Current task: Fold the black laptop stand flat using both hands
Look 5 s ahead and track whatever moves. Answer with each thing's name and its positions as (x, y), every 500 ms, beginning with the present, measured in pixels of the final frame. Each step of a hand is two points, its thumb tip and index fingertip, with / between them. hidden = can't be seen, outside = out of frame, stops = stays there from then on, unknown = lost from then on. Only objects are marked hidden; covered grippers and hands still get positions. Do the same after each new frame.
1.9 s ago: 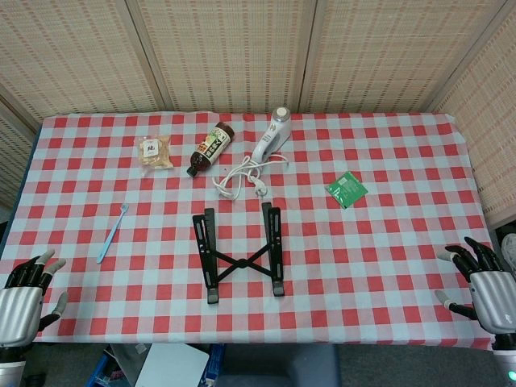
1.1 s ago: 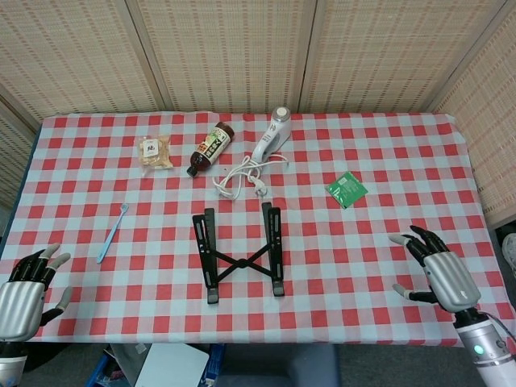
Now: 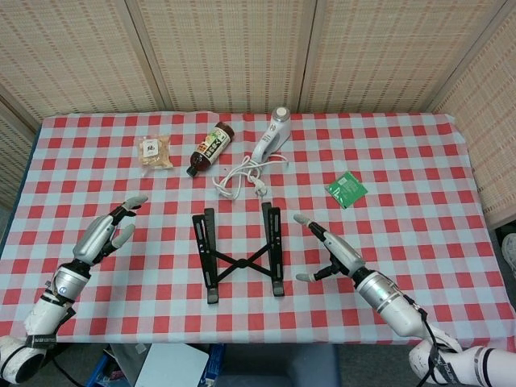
black folding laptop stand: (239, 253) (236, 254) (232, 261) (230, 267) (230, 270) (231, 271) stops
left robot hand: (133, 226)/(147, 198) (156, 206)/(175, 199) (163, 228)/(184, 229) (164, 250)/(187, 259) (159, 270)/(184, 283) (157, 274)/(182, 288) (157, 274)/(181, 288) (158, 274)/(181, 289) (160, 275)/(182, 288) (160, 274)/(181, 286) (164, 299)/(176, 268)
right robot hand: (297, 277)/(294, 216) (276, 277)/(277, 218) (279, 297)/(273, 234) (289, 314)/(274, 248) (295, 309)/(281, 241) (274, 316)/(256, 250) (269, 328)/(248, 265) (271, 335)/(251, 275) (275, 332)/(258, 273) (277, 330)/(261, 271) (286, 306)/(271, 236)

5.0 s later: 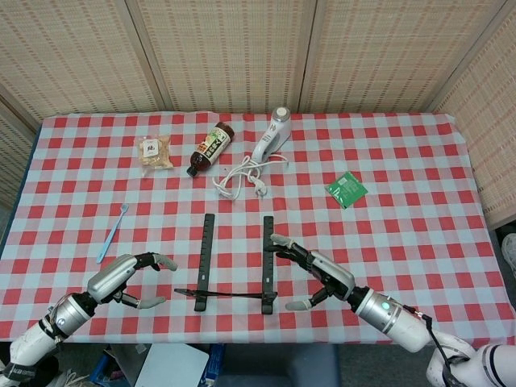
left robot hand: (164, 299)/(176, 268) (172, 306)/(181, 282) (190, 305)/(196, 285) (200, 303)/(203, 289) (201, 301)/(205, 290) (200, 300)/(202, 290) (199, 299)/(200, 289) (196, 298)/(197, 289) (195, 298)/(195, 289) (192, 298)/(192, 289) (190, 297)/(191, 288)
right robot hand: (286, 306)/(271, 236) (289, 297)/(277, 226) (293, 296)/(281, 226) (295, 297)/(285, 226) (296, 296)/(287, 226) (297, 296)/(288, 227) (298, 295)/(289, 225) stops

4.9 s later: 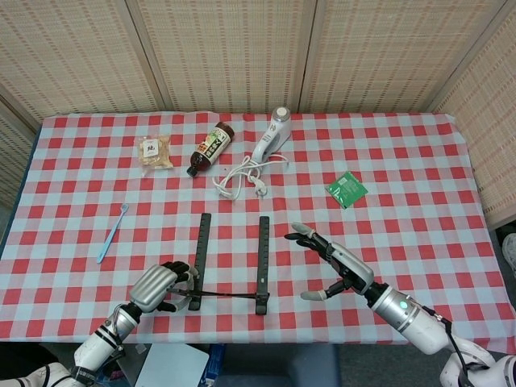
left robot hand: (190, 298)/(191, 289) (191, 297)/(192, 288) (192, 297)/(193, 288) (193, 298)/(194, 289) (193, 298)/(194, 289) (193, 298)/(193, 289) (193, 298)/(193, 289) (193, 298)/(193, 289) (191, 301)/(202, 272) (176, 298)/(188, 256) (154, 287)/(162, 241)
right robot hand: (301, 295)/(293, 225) (302, 297)/(293, 227) (296, 303)/(288, 256) (287, 308)/(280, 281) (272, 306)/(269, 288) (264, 302)/(264, 290) (262, 301)/(263, 291) (263, 301)/(264, 291) (263, 305)/(257, 281) (256, 304)/(246, 243) (249, 273)/(248, 210)

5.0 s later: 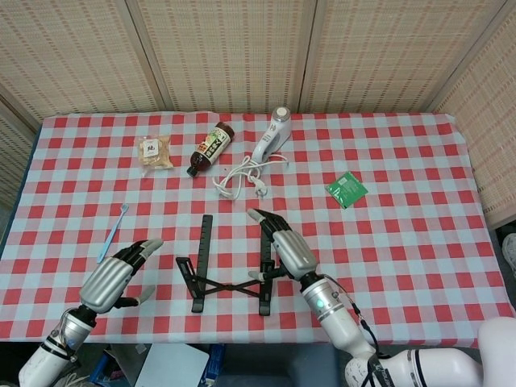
left robot hand: (154, 287)/(162, 241) (152, 275)/(160, 232) (169, 257)/(191, 220) (180, 247)/(207, 216) (186, 248)/(212, 216) (189, 250)/(214, 217) (191, 250)/(215, 218) (193, 252)/(217, 218) (197, 255)/(220, 220) (201, 257)/(223, 220) (186, 251)/(204, 211)
right robot hand: (249, 273)/(248, 210) (264, 246)/(264, 183) (275, 277)/(246, 231) (275, 281)/(241, 253) (273, 280)/(243, 258) (268, 279)/(241, 260) (263, 278)/(234, 259) (259, 279)/(229, 258) (254, 280)/(222, 257) (247, 280)/(213, 259) (242, 281)/(207, 268)

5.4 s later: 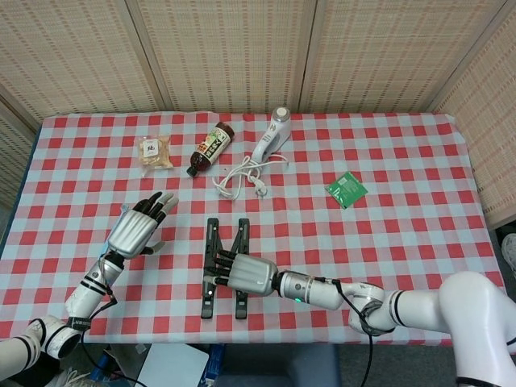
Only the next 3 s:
left robot hand: (164, 243)/(177, 200) (157, 242)/(168, 198) (153, 240)/(163, 198) (152, 240)/(161, 197) (154, 243)/(164, 199) (155, 239)/(165, 196) (114, 246)/(123, 189)
right robot hand: (238, 283)/(204, 278) (247, 282)/(199, 281) (248, 282)/(198, 283) (245, 282)/(198, 285) (241, 282)/(205, 285) (235, 279)/(193, 273) (278, 250)/(245, 224)

